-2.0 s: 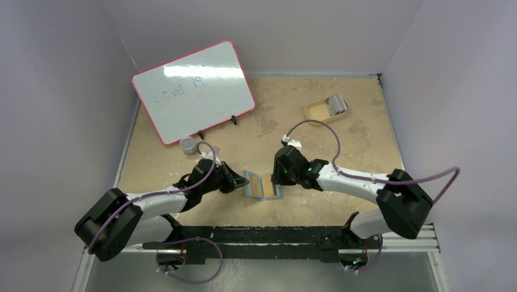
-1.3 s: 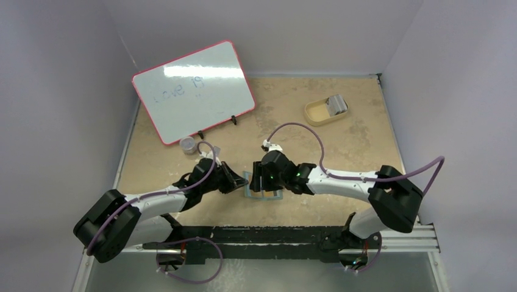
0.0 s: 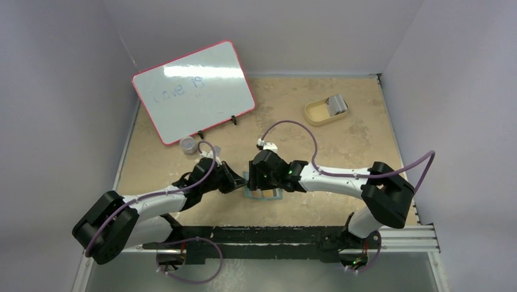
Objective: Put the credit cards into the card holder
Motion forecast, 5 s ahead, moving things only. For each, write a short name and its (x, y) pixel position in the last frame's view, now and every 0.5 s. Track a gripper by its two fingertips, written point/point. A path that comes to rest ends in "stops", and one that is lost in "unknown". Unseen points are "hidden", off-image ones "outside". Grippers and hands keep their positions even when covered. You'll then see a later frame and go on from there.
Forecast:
robot's left gripper: (246, 181)/(247, 181) (246, 181)/(247, 181) (246, 182)/(246, 182) (246, 182)/(247, 182) (246, 182)/(246, 182) (246, 182)/(246, 182) (234, 170)/(245, 167) (232, 168)/(247, 168) (230, 170)/(245, 173) stops
robot's right gripper: (249, 185)/(260, 183) (249, 183)/(261, 182) (252, 186)/(263, 185) (259, 184)/(269, 183) (266, 182)/(275, 182) (275, 185)/(284, 184) (290, 145)/(300, 145) (319, 105)/(331, 105) (331, 98)/(345, 96) (330, 103)/(343, 100) (335, 103)/(343, 101)

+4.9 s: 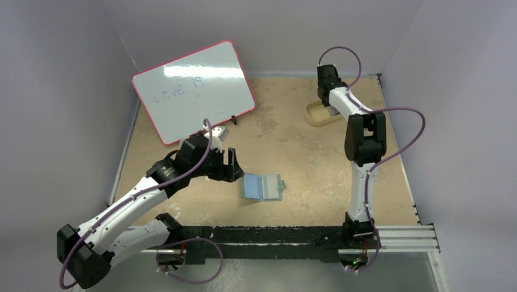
silver credit card: (333, 106) (333, 106) hidden hidden hidden (321, 106) (269, 133) (255, 138) (253, 143) (251, 157) (252, 172)
robot's left gripper: (228, 169)/(243, 173) (227, 170)/(242, 173) (225, 169)/(241, 172) (225, 169)/(241, 172) (225, 168)/(241, 171) (222, 165)/(239, 167) (226, 152)/(239, 148) (230, 149)/(241, 143) (243, 137)/(247, 134) (248, 140)/(248, 140) (252, 164)/(252, 163)
robot's right gripper: (335, 103)/(343, 101) (334, 107)/(343, 104) (336, 106)/(343, 104) (339, 105)/(342, 104) (341, 101)/(341, 100) (318, 99)/(318, 99) (269, 135)/(269, 135) (260, 138)/(260, 138) (258, 144)/(258, 144) (257, 149)/(259, 148) (269, 166)/(275, 167)

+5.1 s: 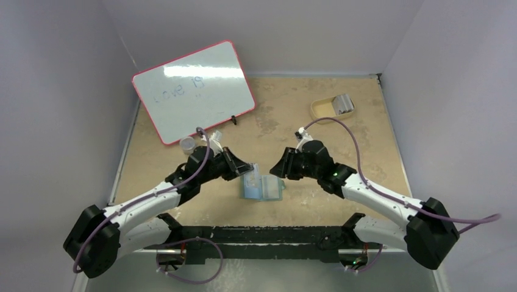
silver credit card: (252, 176) (255, 186) (255, 189) (254, 188) (256, 188) stops
robot's left gripper: (252, 167)/(252, 167) (255, 179)/(255, 179) stops
robot's right gripper: (271, 171)/(277, 171) (273, 180)/(277, 180) (277, 182)/(280, 182) stops

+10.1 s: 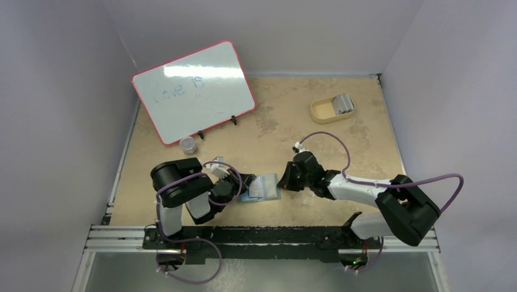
robot's left gripper: (254, 174)/(254, 174) (258, 175)/(258, 175) (259, 174)/(262, 172) (259, 174)/(264, 172) (259, 174)/(265, 171) (257, 176)/(263, 172) stops
robot's right gripper: (277, 185)/(278, 185) (277, 187)/(277, 187) (277, 187)/(277, 187) (275, 185)/(275, 186) (264, 187)/(265, 187) (264, 186)/(264, 186) (271, 185)/(272, 185) stops

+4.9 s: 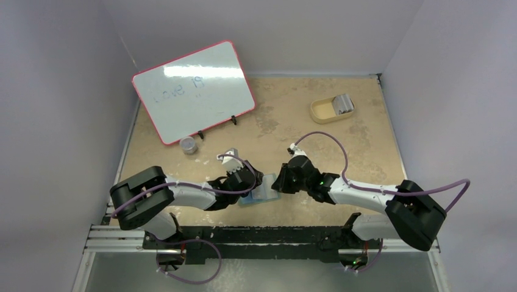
silver credit card: (260, 188) hidden hidden hidden hidden hidden hidden hidden (263, 187) (268, 186) (275, 185)
robot's left gripper: (253, 178)/(261, 174) (255, 176)/(260, 173) (256, 175)/(261, 172) (256, 175)/(261, 172) (256, 175)/(261, 172) (253, 177)/(259, 174) (250, 180)/(254, 177) (251, 181)/(253, 180) (253, 183)/(256, 181) (261, 183)/(264, 181) (270, 183)/(273, 182)
robot's right gripper: (272, 186)/(273, 186) (270, 184)/(271, 184) (258, 192)/(269, 193) (249, 193)/(263, 193) (253, 193)/(261, 194) (255, 194)/(261, 194) (255, 193)/(261, 194) (257, 192)/(263, 193) (268, 189)/(276, 190) (286, 184)/(295, 185) (284, 187)/(289, 187)

